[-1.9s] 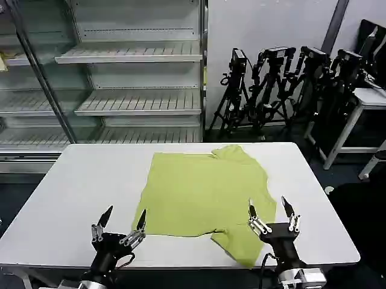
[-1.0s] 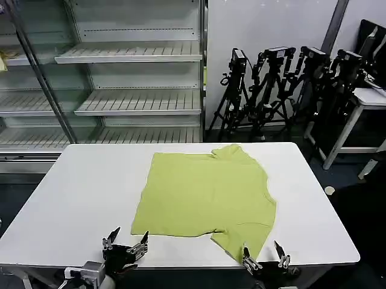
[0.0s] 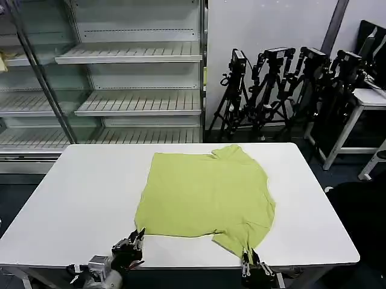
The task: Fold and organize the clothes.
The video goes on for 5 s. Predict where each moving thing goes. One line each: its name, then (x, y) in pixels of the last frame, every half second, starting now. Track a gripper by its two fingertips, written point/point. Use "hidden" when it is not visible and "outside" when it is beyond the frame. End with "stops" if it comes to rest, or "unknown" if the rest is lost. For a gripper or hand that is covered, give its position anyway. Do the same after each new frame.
lime green T-shirt: (209, 197) (210, 200) (209, 198) (209, 192) (208, 189) (207, 187) (207, 185) (207, 185) (207, 185) (208, 186) (210, 188)
robot's left gripper: (142, 228)/(143, 228) (140, 225)/(141, 225) (137, 221)/(137, 221) (141, 212)/(141, 212) (145, 204)/(146, 204) (150, 193)/(151, 193) (150, 186)/(151, 186) (141, 184)/(161, 187) (137, 197)/(158, 198) (150, 204)/(150, 204) (150, 206)/(150, 206)
robot's right gripper: (246, 253)/(246, 253) (250, 248)/(250, 248) (258, 228)/(258, 228) (258, 208)/(258, 208) (251, 192)/(251, 192) (248, 185)/(248, 185) (246, 184)/(246, 184) (235, 187)/(255, 183) (248, 193)/(269, 189) (264, 207)/(264, 207) (263, 210)/(263, 210)

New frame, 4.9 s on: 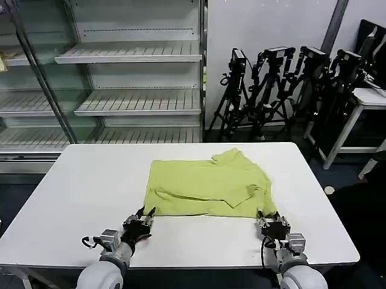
lime green T-shirt: (209, 187) (214, 192) (213, 203) (207, 212) (204, 217) stops
robot's left gripper: (150, 206)/(151, 206) (148, 209)/(149, 210) (143, 222)/(143, 222) (116, 233)/(140, 235) (100, 224)/(125, 225) (110, 198)/(133, 198) (128, 181)/(148, 182) (146, 176)/(147, 176) (151, 179)/(152, 179) (152, 181)/(152, 181) (148, 176)/(149, 176)
robot's right gripper: (263, 210)/(263, 210) (266, 215)/(266, 215) (269, 226)/(269, 226) (254, 237)/(278, 232) (261, 216)/(285, 212) (244, 184)/(265, 181) (230, 165)/(249, 162) (227, 165)/(245, 163) (235, 169)/(235, 169) (233, 167)/(233, 167) (235, 159)/(235, 159)

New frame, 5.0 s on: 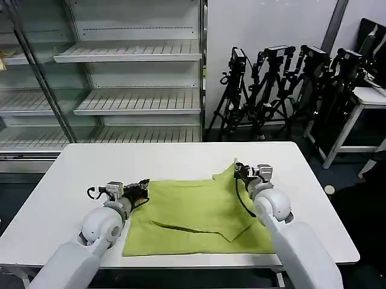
lime green T-shirt: (203, 217) (204, 218) (204, 222) (205, 226) (205, 229) (205, 229) (204, 229) (201, 229) (160, 225) (159, 223) (175, 221)
robot's left gripper: (148, 176)/(149, 176) (145, 181)/(145, 181) (144, 197)/(145, 197) (134, 201)/(155, 208) (131, 204)/(153, 209) (143, 215)/(143, 215) (141, 219)/(141, 219) (134, 220)/(135, 220) (95, 213)/(96, 212) (99, 191)/(100, 191) (156, 190)/(156, 189)
robot's right gripper: (235, 159)/(235, 159) (244, 166)/(244, 166) (249, 186)/(249, 186) (239, 206)/(260, 203) (250, 205)/(272, 204) (257, 209)/(280, 208) (259, 210)/(283, 210) (262, 207)/(286, 208) (263, 205)/(287, 205) (267, 206)/(292, 207) (273, 210)/(298, 211)

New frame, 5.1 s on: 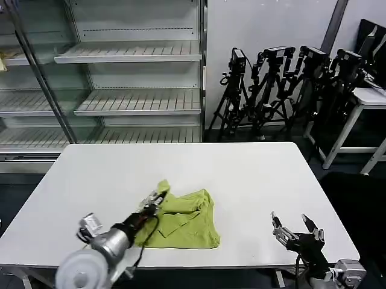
lime green T-shirt: (178, 221) (180, 222) (181, 222) (182, 222) (183, 221) (183, 220) (184, 220) (144, 212) (89, 196) (87, 199) (134, 203)
robot's left gripper: (165, 191)/(166, 191) (189, 201)/(204, 195) (183, 193)/(200, 188) (147, 202)/(165, 198) (145, 215)/(162, 209) (159, 210)/(160, 209) (160, 208)/(161, 208) (145, 203)/(145, 202) (62, 172)/(63, 172) (101, 183)/(102, 183) (166, 199)/(167, 200)
robot's right gripper: (273, 211)/(298, 212) (272, 212)/(297, 213) (269, 211)/(294, 212) (263, 212)/(287, 213) (265, 213)/(290, 214) (266, 214)/(291, 215) (267, 214)/(292, 215) (264, 211)/(289, 212) (254, 205)/(278, 206) (254, 208)/(277, 209) (255, 214)/(279, 214)

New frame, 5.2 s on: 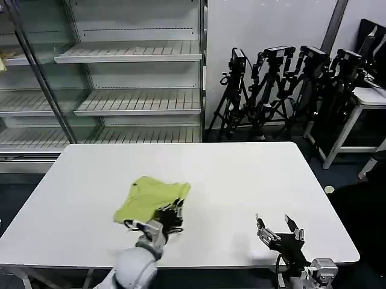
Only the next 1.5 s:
lime green T-shirt: (153, 203) (164, 203) stops
robot's left gripper: (173, 192)/(192, 200) (186, 178)/(207, 184) (128, 175)/(152, 178) (88, 186)/(116, 189)
robot's right gripper: (257, 213)/(281, 213) (264, 202)/(290, 201) (263, 192)/(290, 190) (253, 193)/(280, 190)

